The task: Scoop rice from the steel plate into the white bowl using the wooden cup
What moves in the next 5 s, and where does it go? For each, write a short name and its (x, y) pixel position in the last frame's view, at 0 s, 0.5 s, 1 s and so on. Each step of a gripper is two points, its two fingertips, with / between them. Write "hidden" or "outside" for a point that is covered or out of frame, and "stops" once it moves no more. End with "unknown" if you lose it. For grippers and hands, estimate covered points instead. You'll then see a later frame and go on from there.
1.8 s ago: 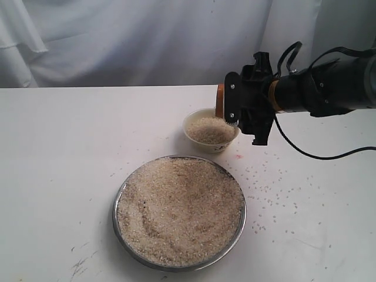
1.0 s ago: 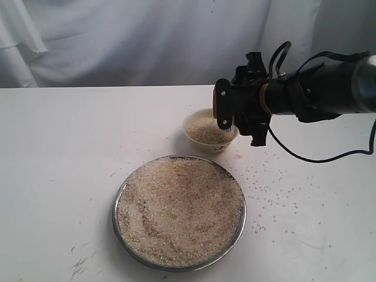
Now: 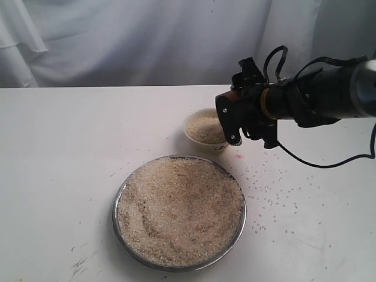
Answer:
wooden cup: (233, 109) (227, 109) (221, 110) (222, 120) (226, 132) (229, 145) (220, 171) (214, 186) (208, 188) (197, 185) (186, 182)
robot's right gripper: (245, 122)/(235, 88) (237, 112)/(225, 78) (238, 120)/(219, 90) (239, 111)/(217, 84) (233, 100)/(217, 65) (249, 154)/(231, 116) (241, 186)/(214, 152) (251, 185)/(223, 153) (237, 205)/(208, 174) (211, 204)/(190, 169) (201, 201)/(194, 162)

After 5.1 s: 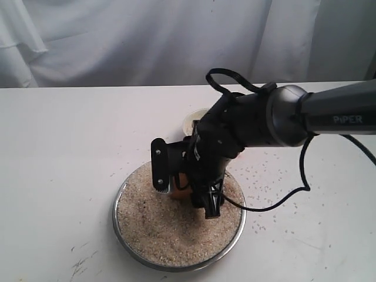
wooden cup: (184, 182) (179, 176) (182, 173) (193, 160) (199, 143) (210, 113) (228, 98) (225, 105) (231, 109) (229, 108) (228, 103)
robot's right gripper: (199, 201)/(194, 162) (190, 198)/(189, 161) (189, 198)/(188, 161) (197, 188)/(193, 153) (201, 171)/(198, 136) (208, 127)/(212, 94) (230, 120)/(236, 88) (230, 129)/(229, 95) (240, 129)/(235, 95) (239, 127)/(230, 94) (241, 115)/(228, 82)

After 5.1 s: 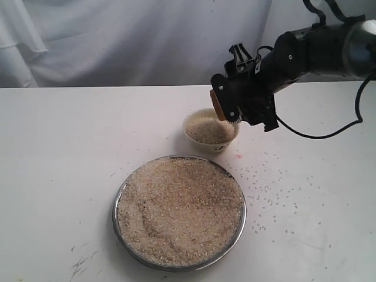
wooden cup: (228, 102) (224, 106) (228, 102) (227, 99) (227, 95) (232, 89) (245, 80) (269, 68) (294, 56) (279, 33) (276, 32)
robot's right gripper: (245, 117)/(230, 85) (242, 119)/(224, 88) (247, 111)/(226, 82) (239, 105)/(217, 76) (240, 109)/(228, 74) (222, 103)/(237, 74) (247, 111)/(262, 87) (271, 107)/(288, 93) (274, 75)/(293, 63) (245, 60)/(267, 42) (252, 71)/(282, 53)

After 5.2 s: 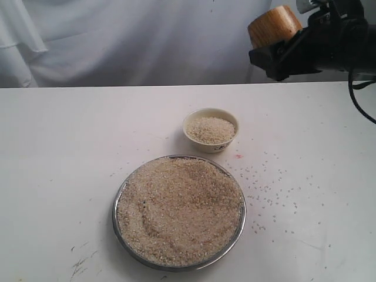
wooden cup: (275, 31) (273, 13) (276, 26) (286, 18) (279, 9) (279, 49) (279, 94) (272, 131) (266, 162) (269, 153) (267, 144)
robot's right gripper: (254, 56)/(288, 39) (248, 38)/(285, 27) (253, 58)/(288, 42) (260, 32)/(304, 23) (249, 23)/(292, 8) (256, 65)/(293, 54) (265, 110)/(293, 97) (256, 151)/(271, 126) (258, 186)/(261, 156) (255, 173)/(265, 151) (252, 160)/(268, 141)

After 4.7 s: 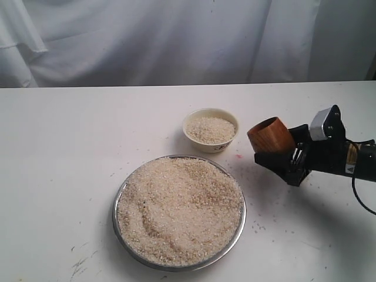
wooden cup: (271, 139) (265, 144) (266, 141) (265, 141) (269, 145) stops
robot's right gripper: (257, 157)/(272, 136) (251, 161)/(266, 142) (249, 157)/(265, 139) (249, 155)/(265, 137) (246, 146)/(266, 133) (246, 139)/(265, 125) (249, 99)/(269, 82) (278, 24)/(279, 24) (371, 1)/(371, 1) outside outside

